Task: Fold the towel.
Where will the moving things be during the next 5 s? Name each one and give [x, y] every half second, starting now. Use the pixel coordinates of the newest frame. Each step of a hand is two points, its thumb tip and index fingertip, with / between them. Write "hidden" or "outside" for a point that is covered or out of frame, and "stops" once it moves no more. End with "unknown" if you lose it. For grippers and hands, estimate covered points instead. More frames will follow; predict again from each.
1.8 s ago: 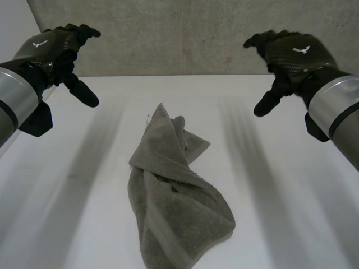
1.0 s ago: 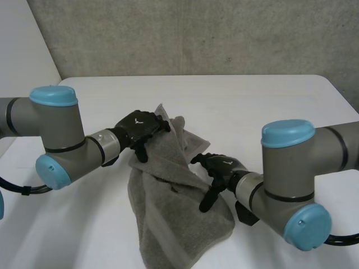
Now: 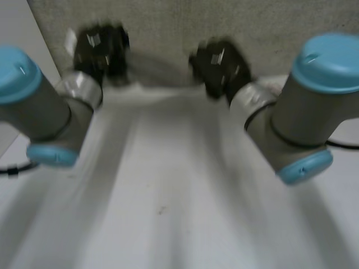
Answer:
gray towel: [160, 68] [185, 145] [171, 141] [157, 137] [158, 135] [174, 152] [182, 166] [180, 159] [179, 139] [177, 119] [177, 146]
left hand: [117, 77]/[125, 56] [128, 173]/[137, 155] [117, 149]/[125, 130] [106, 126]/[113, 105] [108, 130]/[113, 109] [115, 163]/[126, 132] [123, 179]/[141, 151] [128, 170]/[146, 152] [125, 149]/[139, 134] [121, 128]/[131, 116] [118, 158]/[128, 143]
right hand: [212, 94]/[195, 74] [218, 175]/[204, 159] [216, 171]/[206, 152] [214, 167]/[208, 145] [237, 121]/[229, 103] [251, 126]/[239, 112] [254, 160]/[240, 145] [255, 162]/[241, 147] [250, 140]/[237, 126] [245, 117]/[233, 106] [246, 158]/[234, 145]

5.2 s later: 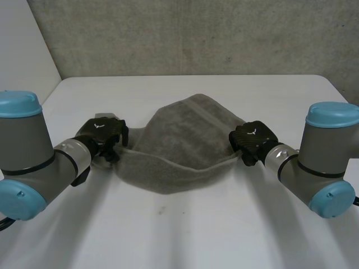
gray towel: [177, 149] [177, 149] [176, 147] [172, 106] [187, 128] [195, 68] [181, 98] [181, 124] [182, 123] [187, 135] [194, 150]
left hand: [115, 160]/[125, 145] [118, 164]/[130, 140] [101, 162]/[109, 150] [79, 90]/[91, 72] [88, 87]/[98, 73] [80, 47]/[90, 37] [95, 106]/[103, 93] [98, 130]/[105, 116] [96, 129]/[103, 115] [94, 156]/[102, 142] [92, 189]/[102, 175]
right hand: [247, 163]/[235, 150] [247, 166]/[235, 154] [247, 166]/[235, 153] [274, 84]/[260, 66] [277, 81]/[262, 66] [279, 47]/[264, 36] [261, 119]/[246, 105] [264, 154]/[259, 137] [267, 152]/[264, 137] [294, 155]/[285, 142] [329, 160]/[311, 147]

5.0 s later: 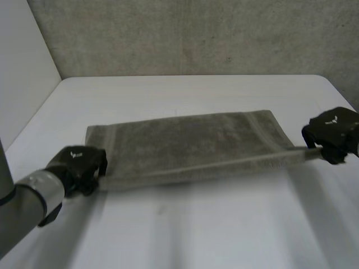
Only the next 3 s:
gray towel: [194, 150] [199, 152] [198, 140] [195, 142] [193, 144] stops
left hand: [92, 189]/[102, 175] [107, 146]/[117, 133] [114, 130]/[122, 118] [108, 138]/[118, 114] [102, 145]/[114, 110] [98, 151]/[112, 110] [95, 156]/[112, 113]
right hand: [329, 160]/[311, 147] [293, 120]/[281, 109] [273, 112]/[263, 99] [277, 134]/[263, 110] [281, 156]/[263, 121] [284, 163]/[266, 128] [285, 160]/[271, 132]

